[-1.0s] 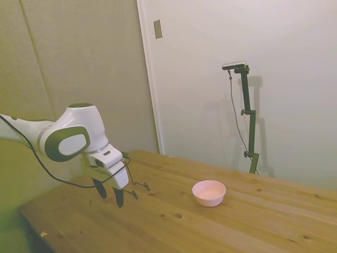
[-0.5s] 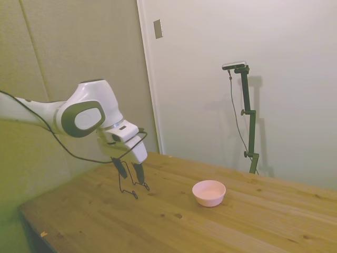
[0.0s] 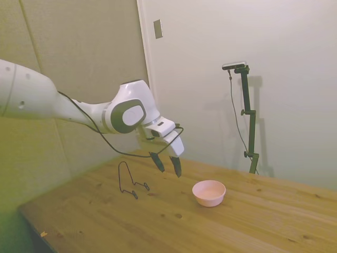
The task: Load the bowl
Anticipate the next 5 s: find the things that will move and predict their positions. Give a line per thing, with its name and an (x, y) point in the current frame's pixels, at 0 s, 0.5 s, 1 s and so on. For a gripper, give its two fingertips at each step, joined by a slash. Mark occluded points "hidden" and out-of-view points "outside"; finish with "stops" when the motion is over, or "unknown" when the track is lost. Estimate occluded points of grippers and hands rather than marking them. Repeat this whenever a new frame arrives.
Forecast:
pink bowl: (209, 193) (209, 193) (209, 193) (209, 193) (211, 194) (210, 193) (189, 185) (150, 172) (137, 170) (133, 174) (131, 175)
gripper: (180, 175)/(165, 170) (198, 183)/(184, 178) (206, 194)/(193, 188) (207, 193)/(195, 188) (205, 192)/(199, 189) (204, 190)/(204, 189) (174, 169)/(174, 169) (140, 164)/(140, 164) (130, 160)/(130, 160) (126, 163)/(126, 163) (123, 165)/(123, 165)

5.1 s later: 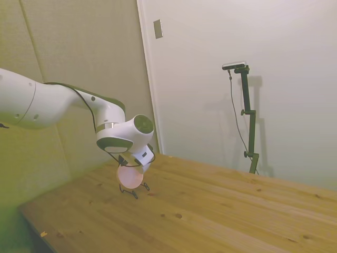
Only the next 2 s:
gripper: (123, 165)/(123, 165) (124, 166)/(124, 166) (125, 168)/(125, 168) (126, 168)/(124, 166) (135, 165)/(127, 159)

